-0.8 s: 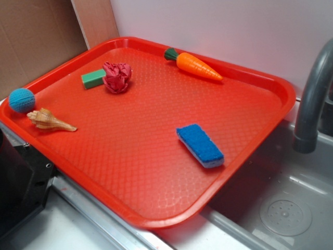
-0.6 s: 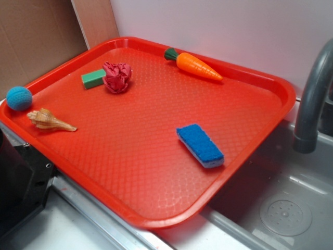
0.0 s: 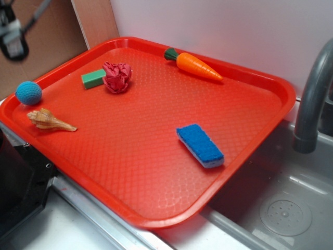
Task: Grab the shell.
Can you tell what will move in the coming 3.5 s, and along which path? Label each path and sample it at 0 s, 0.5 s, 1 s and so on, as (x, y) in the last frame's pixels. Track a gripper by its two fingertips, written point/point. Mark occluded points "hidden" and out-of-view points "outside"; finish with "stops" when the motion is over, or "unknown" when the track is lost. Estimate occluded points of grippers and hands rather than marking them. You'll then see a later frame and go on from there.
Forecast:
tan conch shell: (49, 121) (49, 121) (49, 120) (50, 119) (53, 88) (59, 12) hidden hidden
robot's right gripper: (18, 42)/(29, 57) (17, 92)/(25, 115) (44, 106)/(49, 128) (53, 117)/(57, 136) (61, 88)/(68, 107) (54, 5)/(73, 15) outside outside

